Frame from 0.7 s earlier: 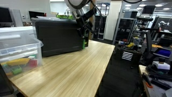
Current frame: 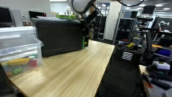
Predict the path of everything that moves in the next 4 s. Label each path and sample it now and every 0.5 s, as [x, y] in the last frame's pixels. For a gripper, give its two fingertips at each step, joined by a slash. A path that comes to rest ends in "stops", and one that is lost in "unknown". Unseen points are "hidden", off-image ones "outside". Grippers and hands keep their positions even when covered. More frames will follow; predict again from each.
gripper: [96, 32]/[90, 38] [97, 30]/[92, 36] [97, 30]/[92, 36] [98, 29]/[92, 36] [98, 29]/[92, 35] [98, 28]/[92, 35] [98, 28]/[92, 35] [98, 28]/[92, 35] [96, 23]/[90, 32]

